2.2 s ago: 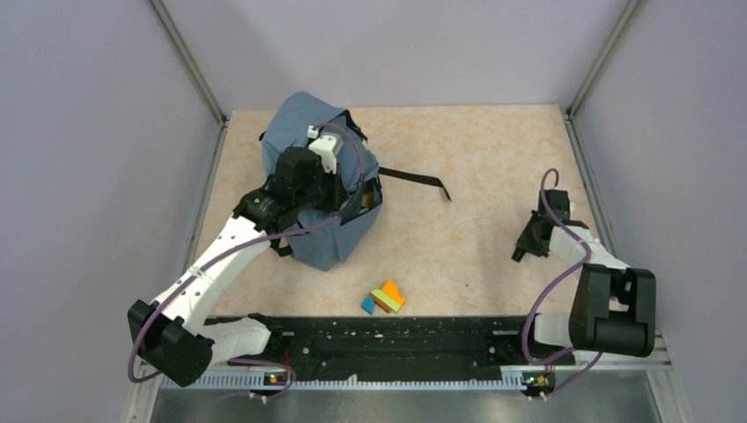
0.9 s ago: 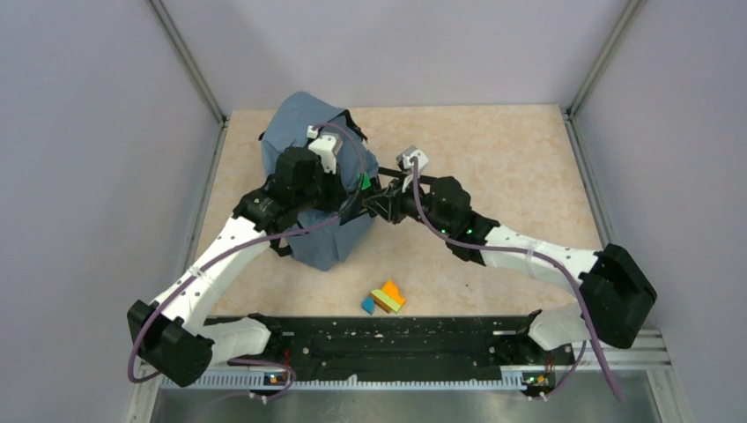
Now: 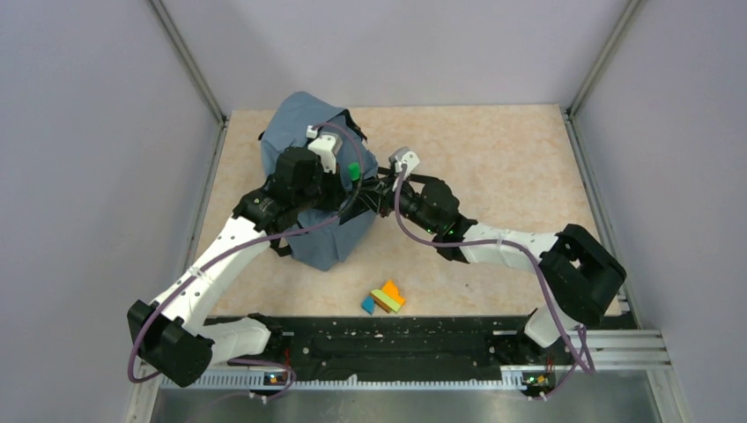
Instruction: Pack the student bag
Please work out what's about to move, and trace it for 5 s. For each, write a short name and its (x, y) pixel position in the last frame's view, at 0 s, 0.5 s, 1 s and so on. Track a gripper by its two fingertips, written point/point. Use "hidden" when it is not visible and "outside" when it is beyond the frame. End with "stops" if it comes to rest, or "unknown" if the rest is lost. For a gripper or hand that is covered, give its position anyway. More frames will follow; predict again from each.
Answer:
black marker with green cap: (356, 185) (358, 196) (358, 203) (359, 208) (362, 210) (363, 210) (363, 210) (363, 210) hidden hidden hidden
robot's right gripper: (356, 187)/(360, 184) (363, 204)/(366, 201) (361, 213)/(364, 210) (362, 218)/(365, 214) (358, 220)/(376, 203) (384, 186)/(403, 174) (386, 197)/(399, 180) (370, 195)/(378, 177) (368, 181)/(368, 181) (363, 189)/(364, 186) (367, 199)/(370, 196)

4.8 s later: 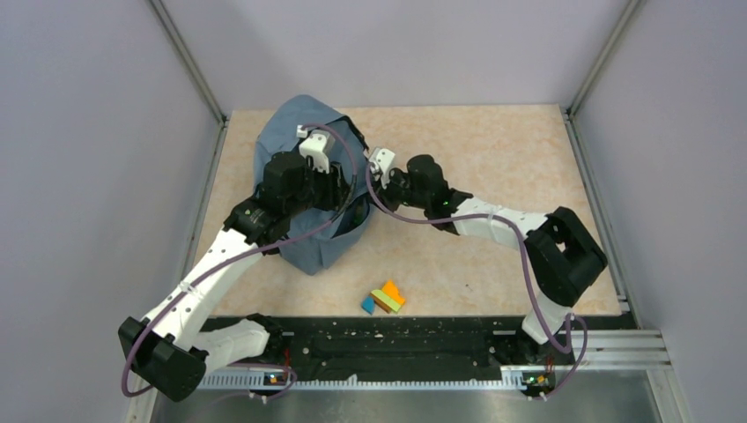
robot's left gripper: (338, 186)/(353, 190) (338, 186)/(353, 190) (341, 186)/(356, 189) (341, 180)/(359, 186) (305, 126)/(332, 143) (308, 134)/(337, 156) (319, 145)/(320, 145) (322, 143)/(322, 143) (320, 141)/(320, 141) (320, 139)/(321, 139) (320, 127)/(346, 134)
robot's right gripper: (364, 198)/(368, 191) (373, 202)/(373, 201) (366, 215)/(366, 215) (367, 218)/(367, 217) (368, 218)/(368, 218) (367, 219)/(368, 218) (369, 226)/(369, 225) (341, 242)/(342, 242) (301, 258)/(301, 257) (283, 263)/(283, 262) (313, 274)/(321, 244)

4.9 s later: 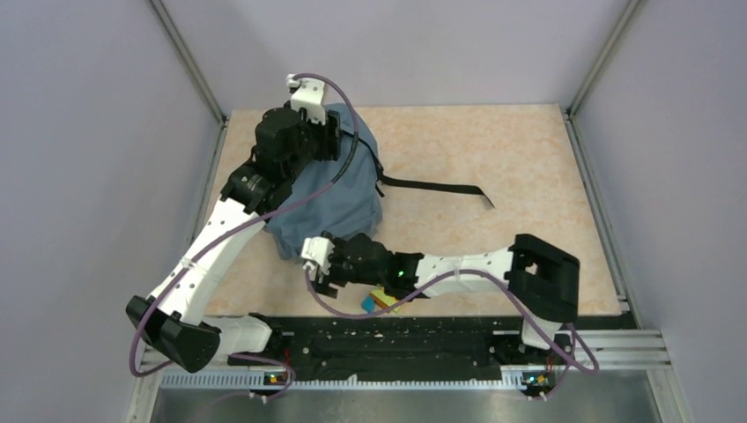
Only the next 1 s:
blue-gray backpack: (323, 183) (323, 192) (323, 204)
robot's left gripper: (319, 127)/(342, 133) (327, 133)/(354, 150) (234, 143)/(273, 137)
robot's right gripper: (307, 280)/(315, 249) (383, 223)/(402, 197) (472, 176)/(502, 177)

